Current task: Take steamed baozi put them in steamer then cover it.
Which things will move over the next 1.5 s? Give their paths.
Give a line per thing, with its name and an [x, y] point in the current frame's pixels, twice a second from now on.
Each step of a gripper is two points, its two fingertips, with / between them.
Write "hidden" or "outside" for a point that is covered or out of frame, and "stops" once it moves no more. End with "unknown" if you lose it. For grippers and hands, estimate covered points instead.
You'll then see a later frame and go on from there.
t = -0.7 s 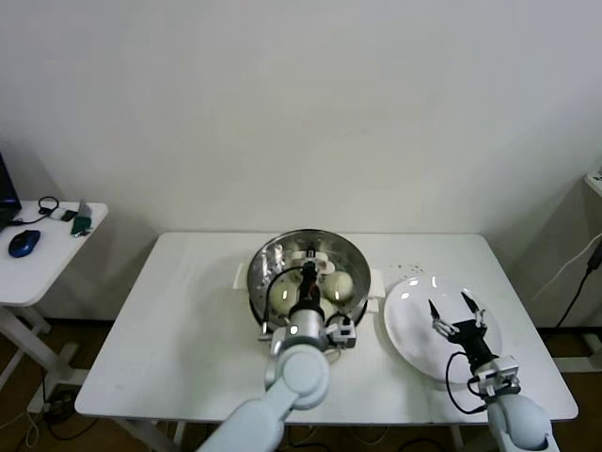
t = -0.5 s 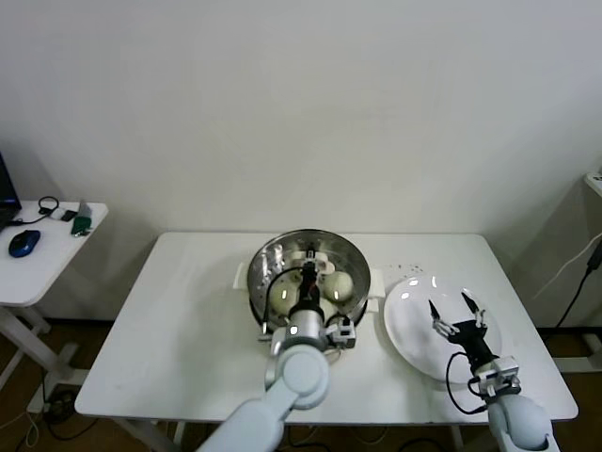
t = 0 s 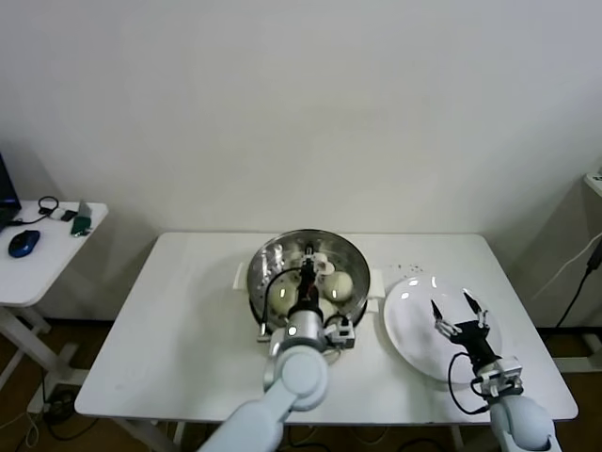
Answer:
robot's left gripper: [308, 245]/[308, 250] [306, 239]/[309, 260] [291, 241]/[299, 268] [220, 247]/[246, 270]

